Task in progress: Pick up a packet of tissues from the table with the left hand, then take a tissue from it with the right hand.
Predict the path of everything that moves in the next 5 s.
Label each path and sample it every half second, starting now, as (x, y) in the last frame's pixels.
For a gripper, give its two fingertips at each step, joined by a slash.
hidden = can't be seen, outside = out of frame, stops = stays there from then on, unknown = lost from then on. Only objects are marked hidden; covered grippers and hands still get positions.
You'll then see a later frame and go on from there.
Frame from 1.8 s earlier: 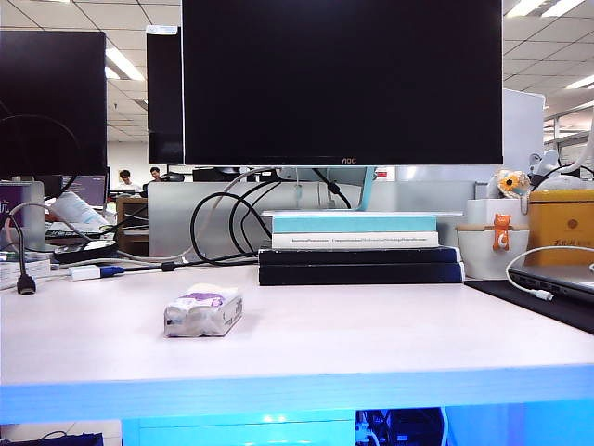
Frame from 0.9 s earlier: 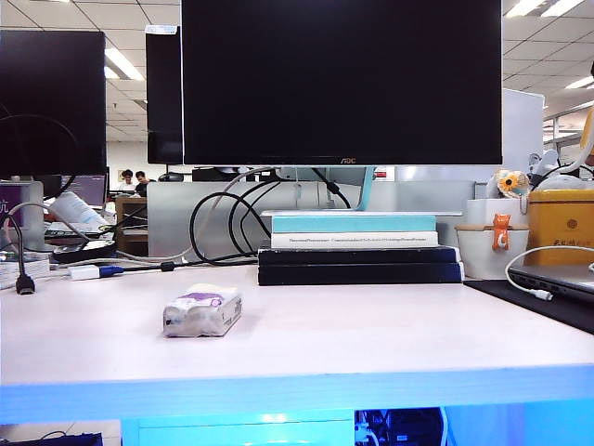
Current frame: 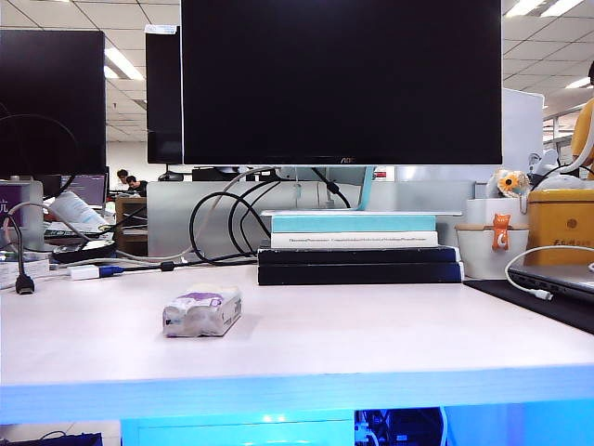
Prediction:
white and purple tissue packet: (203, 310) (203, 310) (203, 310) (203, 310) (203, 310) (202, 311) (203, 310) (234, 288) (269, 259) (315, 197) (365, 145)
robot's left gripper: outside (4, 18)/(6, 17) (140, 81)/(173, 70) (149, 122)/(228, 105) (188, 241)/(269, 233) (190, 285)/(271, 281) (190, 308)/(272, 308) (228, 311)/(241, 312) (271, 252)/(281, 257) (320, 183)/(327, 186) (348, 167)/(354, 169)
robot's right gripper: outside (563, 83)/(565, 84) (567, 101)/(569, 102) (563, 94)/(565, 95) (563, 113)/(565, 114) (564, 120)/(566, 121) (570, 122)/(572, 123) (570, 122)/(572, 123) (571, 125)/(573, 126) (510, 85)/(512, 87) (489, 32)/(490, 35)

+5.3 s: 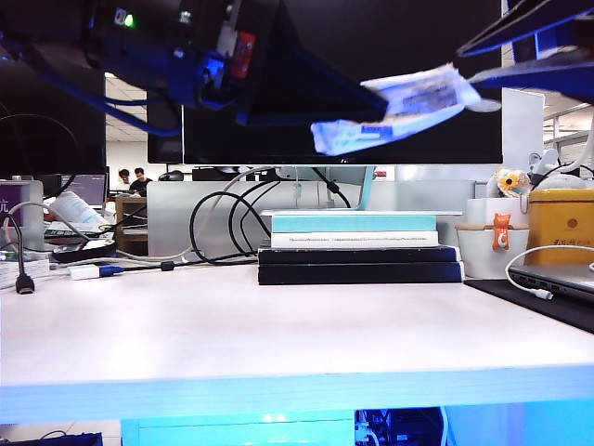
white and purple tissue packet: (396, 110) (403, 107) (403, 107) (399, 119) (400, 116) (403, 109) (384, 145) (376, 160) (396, 120) (399, 135) (396, 149)
folded beige tissue: hidden hidden hidden hidden hidden (405, 96) (388, 133) (381, 149) (402, 107) (405, 124) (401, 137)
robot's left gripper: (380, 114)/(384, 115) (388, 105)/(392, 104) (390, 100)/(395, 99) (381, 124)/(386, 123) (381, 121)/(386, 121) (388, 101)/(393, 99) (381, 116)/(387, 116) (364, 154)/(369, 157) (387, 110)/(393, 112) (395, 125)/(401, 127) (343, 167)/(380, 191)
robot's right gripper: (459, 45)/(463, 75) (448, 36)/(451, 66) (412, 42)/(415, 71) (412, 55)/(416, 83) (415, 62)/(420, 90) (416, 68)/(421, 96) (424, 118)/(425, 120) (415, 88)/(426, 126) (415, 84)/(425, 120) (418, 118)/(419, 122) (423, 139)/(425, 142)

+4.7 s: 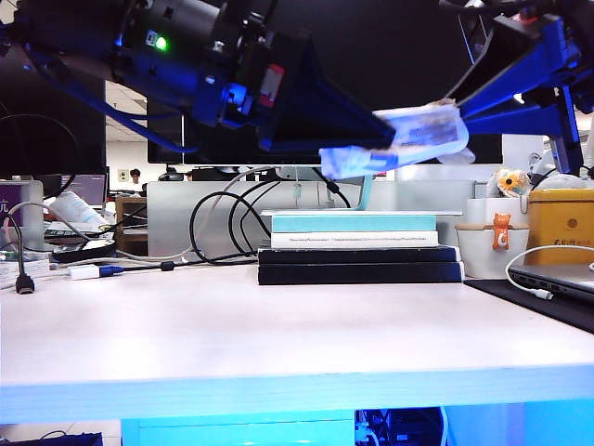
white and purple tissue packet: (394, 142) (397, 153) (396, 150) (392, 138) (390, 145) (389, 152) (368, 178) (321, 213) (242, 239) (233, 270) (223, 302)
folded beige tissue: (400, 129) (402, 141) (400, 137) (395, 120) (394, 127) (393, 136) (400, 151) (408, 168) (409, 211) (428, 244) (447, 277)
robot's left gripper: (385, 135)/(394, 138) (334, 163)/(378, 189) (351, 178)/(402, 192) (377, 145)/(398, 146) (373, 163)/(394, 166) (374, 159)/(394, 164) (371, 163)/(391, 169) (311, 217)/(328, 227) (237, 233)/(253, 242) (234, 233)/(248, 241) (209, 237)/(248, 260)
robot's right gripper: (419, 128)/(420, 132) (423, 140)/(425, 143) (411, 112)/(412, 115) (410, 107)/(413, 117) (401, 84)/(411, 116) (406, 95)/(414, 120) (418, 141)/(420, 143) (422, 142)/(424, 145) (419, 193)/(421, 195) (418, 248)/(420, 249) (412, 238)/(452, 263)

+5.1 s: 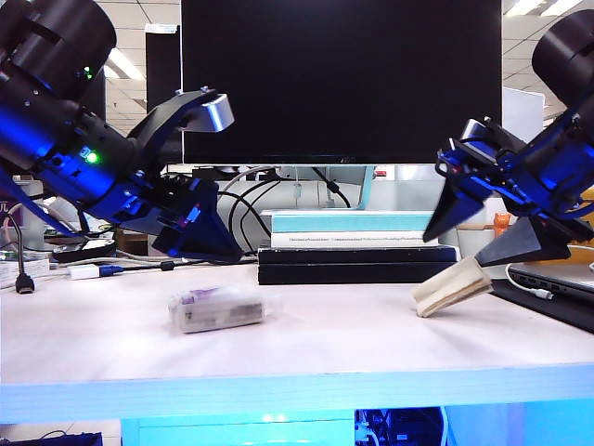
folded beige tissue: (452, 286) (423, 272) (396, 242) (369, 210) (436, 285) (463, 317) stops
robot's left gripper: (201, 237)/(242, 259) (192, 236)/(240, 255) (207, 236)/(255, 244) (251, 216)/(288, 211) (258, 207)/(295, 196) (252, 213)/(291, 203) (192, 179)/(242, 178) outside/(48, 36) outside outside outside
robot's right gripper: (414, 238)/(463, 267) (390, 214)/(431, 253) (370, 170)/(400, 218) (357, 109)/(374, 173) (373, 186)/(405, 231) (361, 166)/(383, 214) (454, 94)/(488, 113) (554, 6)/(592, 20) outside outside outside

